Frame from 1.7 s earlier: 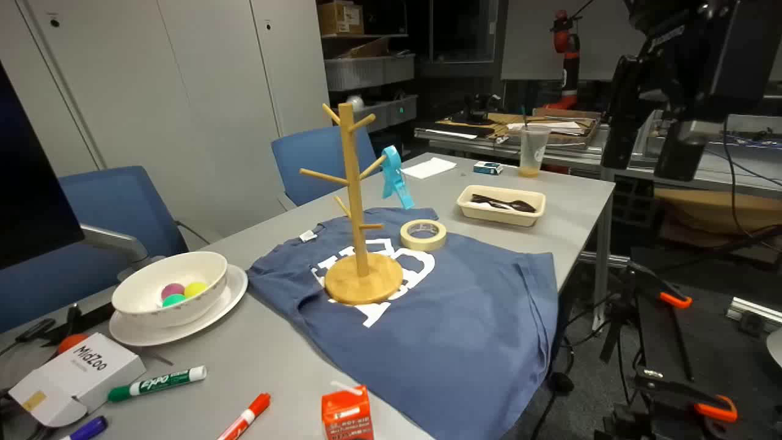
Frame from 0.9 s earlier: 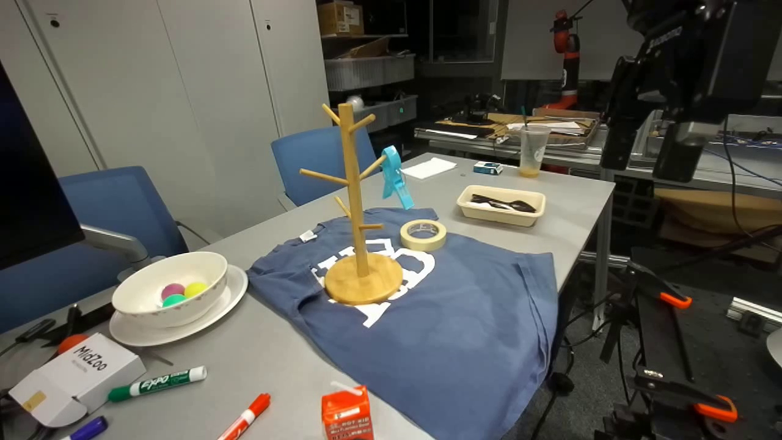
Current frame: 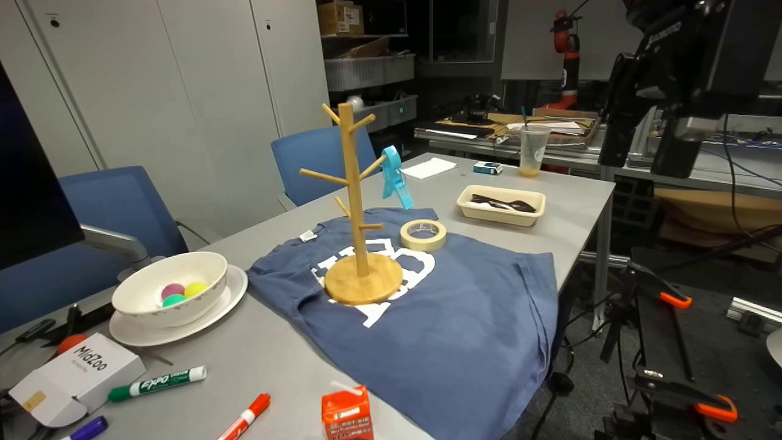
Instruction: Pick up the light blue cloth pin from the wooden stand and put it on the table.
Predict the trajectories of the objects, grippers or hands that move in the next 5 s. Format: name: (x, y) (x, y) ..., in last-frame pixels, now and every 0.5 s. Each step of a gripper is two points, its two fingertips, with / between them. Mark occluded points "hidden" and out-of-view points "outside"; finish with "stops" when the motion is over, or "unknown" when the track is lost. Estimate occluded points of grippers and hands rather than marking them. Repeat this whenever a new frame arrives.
gripper: (611, 165)/(664, 176) (564, 139)/(586, 145) (533, 134)/(538, 140) (519, 151)/(518, 162) (478, 167)/(472, 185) (450, 174)/(442, 194) (449, 173)/(437, 192) (434, 174)/(415, 190) (422, 176)/(402, 193) (407, 179)/(387, 195) (394, 185)/(386, 191)

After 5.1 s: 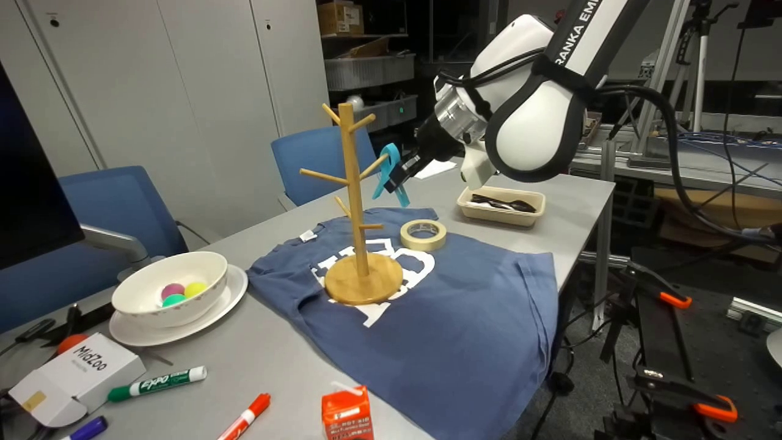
light blue cloth pin: (391, 175) (402, 154) (425, 154) (449, 156) (470, 161) (477, 189) (484, 217) (486, 224) stops
gripper: (394, 184)/(387, 188) (404, 164)/(397, 168) (436, 145)/(428, 148) (464, 147)/(456, 150) (473, 170)/(466, 173) (487, 198)/(479, 202) (495, 207)/(482, 213) (493, 193)/(466, 205) (472, 176)/(445, 189) (473, 178)/(447, 191) (462, 172)/(437, 185)

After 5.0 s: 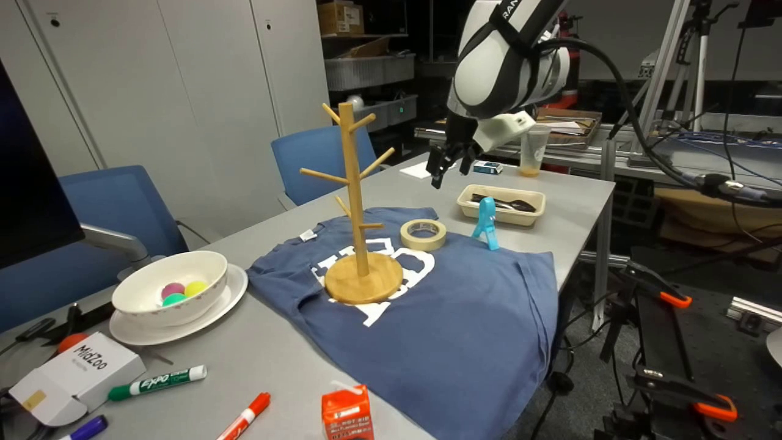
roll of masking tape: (423, 235) (423, 235) (423, 235) (423, 235) (423, 235) (423, 235) (424, 232) (431, 209) (435, 177) (436, 149) (434, 122)
gripper: (462, 172)/(437, 185) (450, 176)/(428, 190) (446, 199)/(425, 213) (445, 210)/(425, 224) (445, 214)/(425, 227) (438, 222)/(430, 228) (438, 222)/(433, 225) (445, 196)/(440, 200) (449, 165)/(445, 169) (459, 137)/(454, 140) (452, 119)/(446, 120)

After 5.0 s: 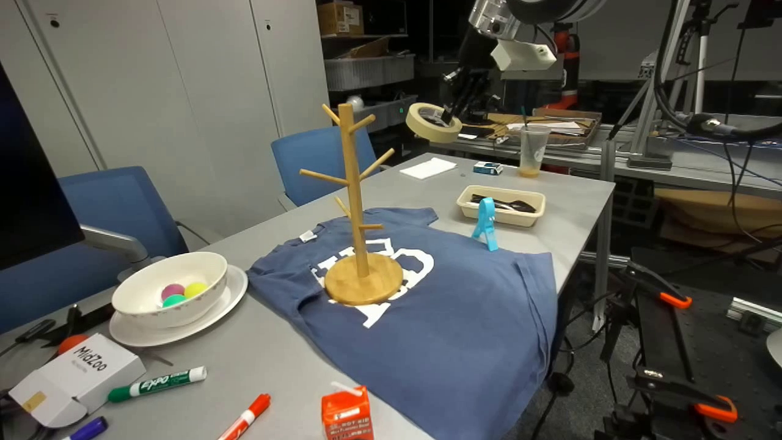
roll of masking tape: (434, 122) (411, 134) (398, 148) (387, 168) (376, 187) stops
gripper: (452, 119)/(446, 120) (431, 135)/(424, 135) (419, 149)/(412, 148) (414, 165)/(408, 164) (421, 172)/(401, 171) (436, 165)/(410, 167) (444, 135)/(420, 141) (441, 105)/(418, 110) (444, 87)/(423, 90) (459, 80)/(441, 82) (463, 79)/(447, 81)

